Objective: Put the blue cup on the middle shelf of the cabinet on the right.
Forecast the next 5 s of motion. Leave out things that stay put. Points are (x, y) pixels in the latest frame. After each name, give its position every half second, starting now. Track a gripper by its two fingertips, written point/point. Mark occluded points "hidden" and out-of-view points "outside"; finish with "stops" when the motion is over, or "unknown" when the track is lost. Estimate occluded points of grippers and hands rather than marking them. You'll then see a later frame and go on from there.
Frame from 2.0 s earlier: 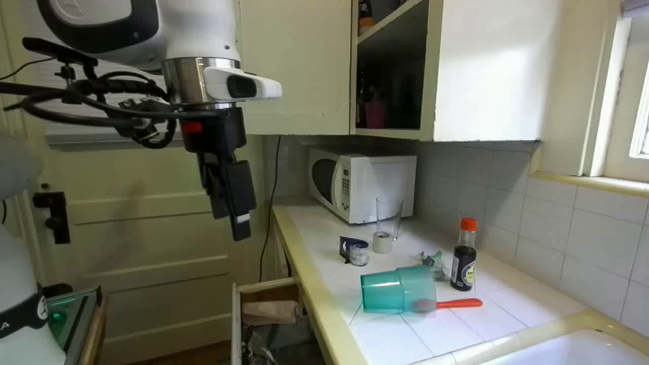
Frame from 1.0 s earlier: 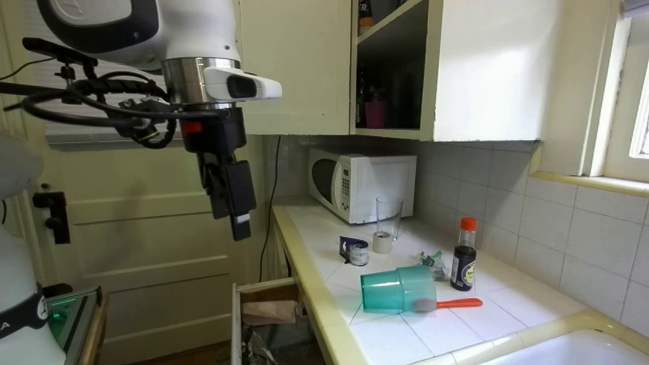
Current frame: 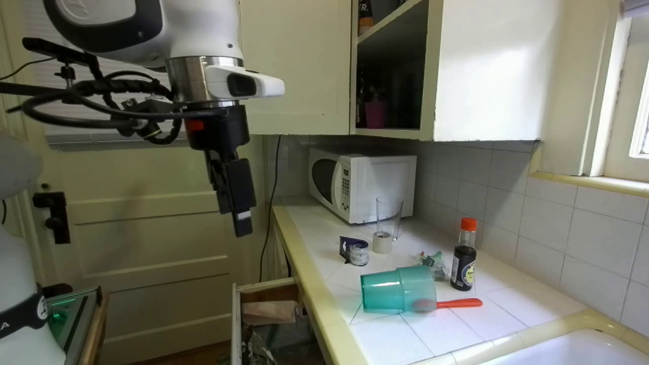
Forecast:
gripper: (245, 234)/(229, 214) (302, 229)/(298, 207) (357, 258)/(356, 239) (366, 274)/(365, 253) (367, 272)/(365, 253) (376, 287)/(371, 267) (378, 297)/(372, 277) (367, 308)/(365, 286) (370, 304)/(368, 282) (362, 301)/(363, 276) (363, 306)/(365, 279)

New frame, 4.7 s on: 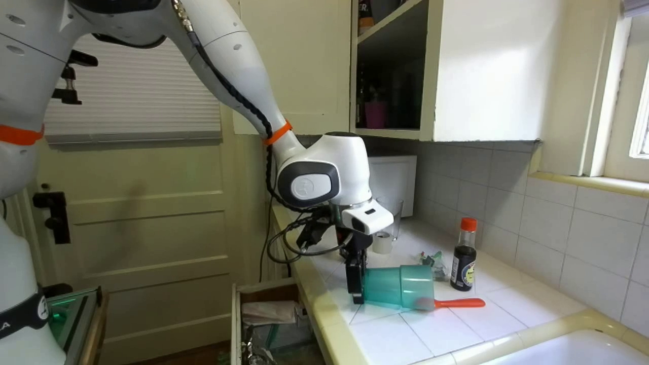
translucent teal plastic cup: (400, 287) (400, 288) (399, 287) (399, 286) (399, 288) (399, 287) (397, 286) (379, 279) (361, 265) (354, 247) (358, 220)
gripper: (360, 303)/(362, 277) (371, 303)/(370, 277) (372, 293)/(369, 269) (366, 300)/(368, 275) (366, 298)/(369, 273) (370, 298)/(373, 272) (372, 295)/(374, 275) (357, 292)/(358, 272) (330, 285)/(324, 268) (342, 267)/(326, 258) (352, 244)/(331, 241)

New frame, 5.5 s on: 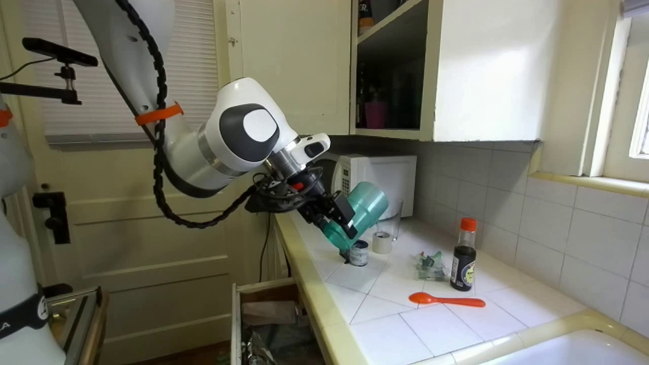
translucent teal plastic cup: (355, 215) (349, 174) (344, 133) (341, 94) (346, 65) (352, 36) (356, 0) hidden hidden hidden hidden
gripper: (352, 236)/(331, 236) (348, 186)/(327, 194) (339, 138)/(320, 154) (343, 106)/(326, 126) (345, 82)/(329, 106) (358, 28)/(344, 55) outside outside outside outside outside

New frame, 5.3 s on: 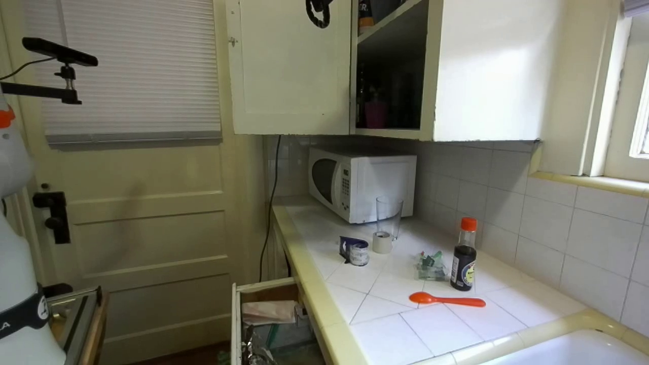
gripper: outside outside/(383, 8) outside/(385, 8) outside/(384, 9) outside/(384, 5) outside/(381, 9) outside outside/(381, 7) outside/(378, 2) outside outside

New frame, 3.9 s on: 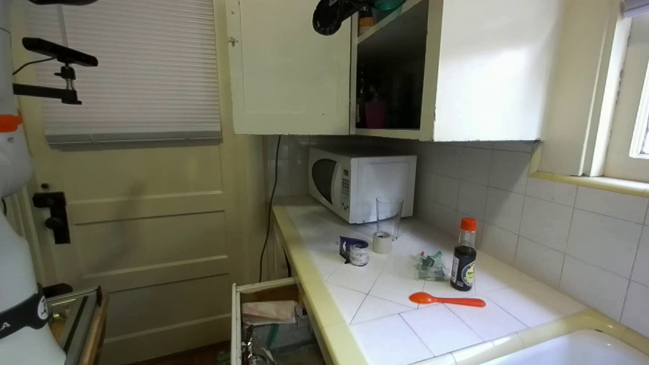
translucent teal plastic cup: (391, 0) hidden hidden hidden hidden (403, 0) stops
gripper: outside/(379, 5) outside outside outside outside outside outside/(397, 4) outside/(400, 10) outside/(396, 12) outside/(393, 12) outside/(385, 4)

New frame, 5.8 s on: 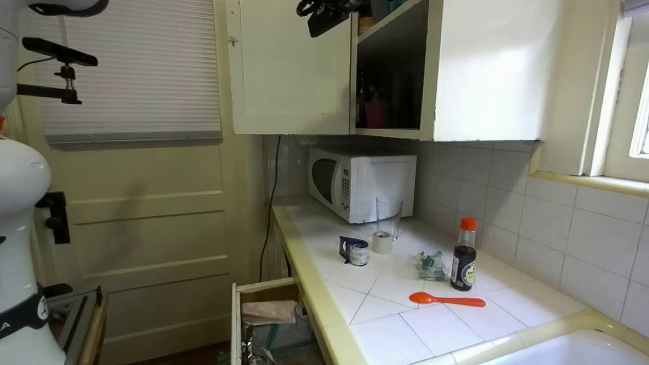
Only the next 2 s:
gripper: outside/(370, 12) (366, 54)/(345, 60) (330, 83)/(312, 91) (305, 100)/(290, 108) (300, 111)/(283, 119)

